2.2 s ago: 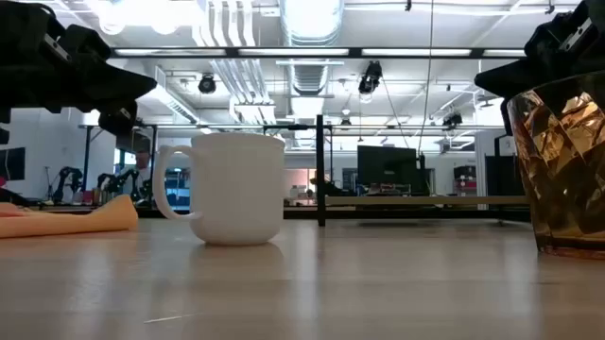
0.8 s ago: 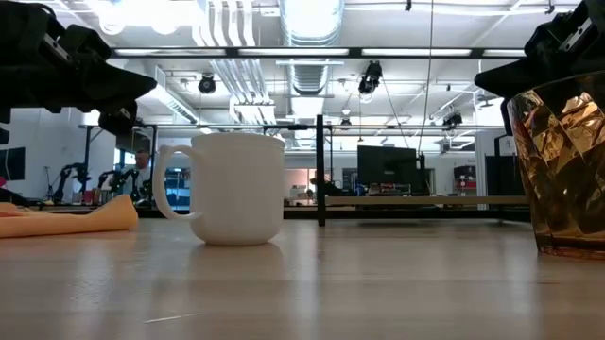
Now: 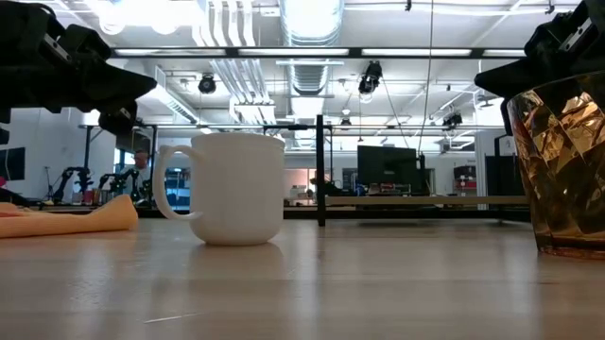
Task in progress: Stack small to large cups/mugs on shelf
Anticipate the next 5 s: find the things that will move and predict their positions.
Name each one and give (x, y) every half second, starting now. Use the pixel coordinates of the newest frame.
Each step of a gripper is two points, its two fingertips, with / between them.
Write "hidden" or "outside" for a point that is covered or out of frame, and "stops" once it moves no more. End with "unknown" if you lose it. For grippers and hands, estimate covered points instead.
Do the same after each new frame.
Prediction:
robot's left gripper: (154, 95)/(154, 95) (155, 68)/(155, 68) (166, 17)/(166, 17) (209, 10)/(209, 10) (218, 1)/(218, 1) (222, 53)/(222, 53) (234, 85)/(231, 79) (235, 141)/(232, 130) (238, 157)/(236, 152) (275, 64)/(275, 64) (236, 137)/(233, 130)
robot's right gripper: (475, 82)/(475, 82) (471, 74)/(471, 74) outside outside outside outside outside outside outside outside outside

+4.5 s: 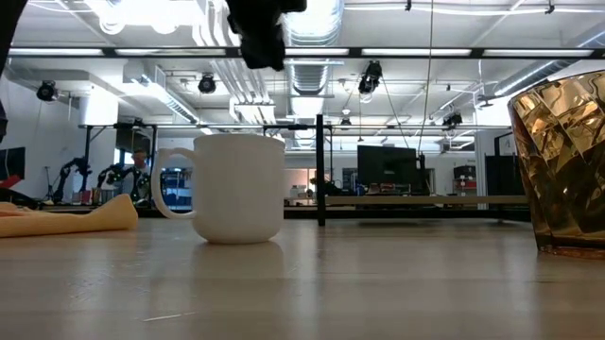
white mug: (231, 188) (231, 188) (231, 188) (232, 178) (238, 127) (295, 129) (352, 131) (361, 143) (360, 154) (359, 162) (355, 168)
robot's left gripper: (275, 64)/(275, 64) (236, 137)/(233, 130) (238, 147)/(235, 138) (248, 164)/(246, 157) (253, 118)/(253, 118) (321, 29)/(321, 29) (350, 101)/(350, 101) (341, 132)/(341, 132) (345, 141)/(345, 141) stops

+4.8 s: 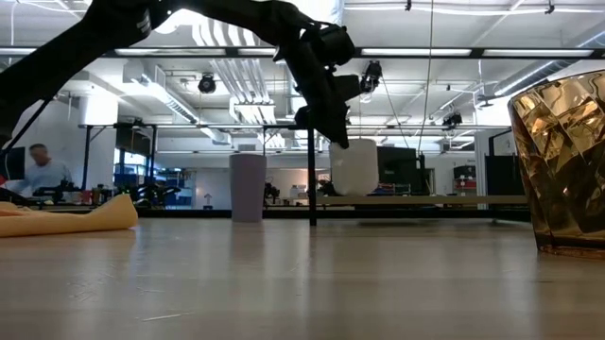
amber faceted glass: (577, 165) (577, 165) (577, 165) (577, 165) (577, 165) (577, 165) (577, 165) (577, 165) (577, 165) (571, 163) (520, 149)
robot's left gripper: (342, 144)/(343, 143) (345, 141)/(348, 140) (344, 137)/(347, 136) (330, 55)/(331, 53) outside outside outside stops
robot's right gripper: outside outside outside outside (454, 36)/(454, 37) (491, 71)/(492, 77) (541, 61)/(537, 70) (526, 89)/(522, 97) (529, 104)/(525, 111) (540, 130)/(536, 134) (516, 123)/(516, 123)

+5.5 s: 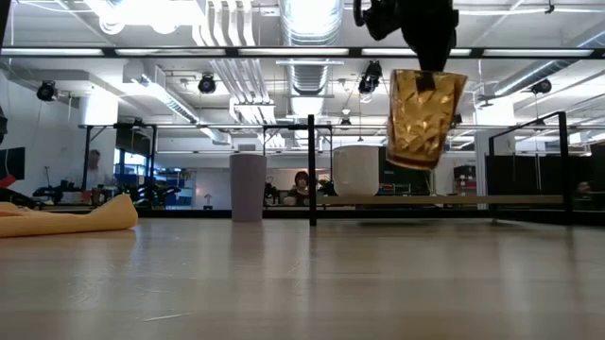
amber faceted glass: (422, 118) (423, 126) (423, 141) (412, 156) (413, 161) stops
robot's left gripper: outside outside outside outside outside outside (247, 11)/(247, 8) (238, 52)/(238, 50) (242, 119)/(244, 119) (252, 142)/(253, 142) (253, 161)/(254, 160)
robot's right gripper: (430, 92)/(430, 92) (437, 103)/(437, 103) (435, 120)/(435, 120) (425, 137)/(425, 137) (426, 140)/(428, 140) (430, 131)/(432, 131) (382, 71)/(385, 73) outside/(338, 0) outside outside outside

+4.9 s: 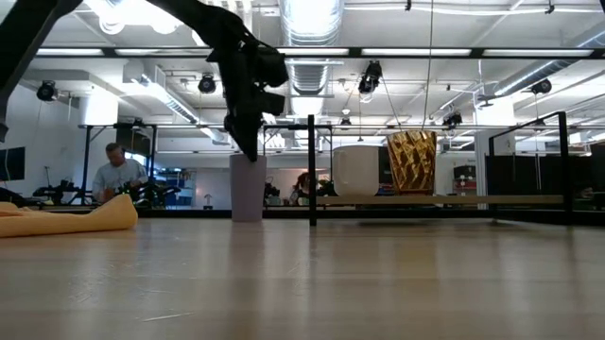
tall lavender cup: (248, 187) (240, 177) (271, 120) (322, 160) (342, 171) stops
robot's left gripper: (254, 158)/(255, 157) (246, 145)/(246, 145) (260, 70)/(260, 70) (326, 105)/(326, 105) (339, 105)/(339, 104) (338, 105)/(338, 99) outside outside outside outside outside
robot's right gripper: outside outside outside outside outside outside outside outside (369, 10)/(368, 17) (369, 10)/(369, 17) (368, 21)/(369, 28)

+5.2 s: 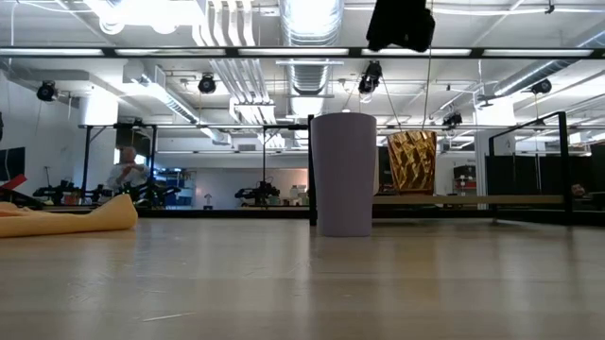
tall lavender cup: (344, 174) (344, 174) (344, 174) (344, 175) (353, 176) (381, 173) (447, 97) (498, 86) (492, 120) (487, 142) (481, 150)
robot's right gripper: (373, 43)/(373, 49) (335, 74)/(336, 78) (337, 103)/(338, 105) (348, 116)/(349, 118) (350, 128)/(351, 129) (360, 141)/(360, 141) (437, 70)/(437, 70) (483, 58)/(483, 58) (465, 101)/(465, 101) (465, 126)/(465, 126) (457, 132)/(457, 132)

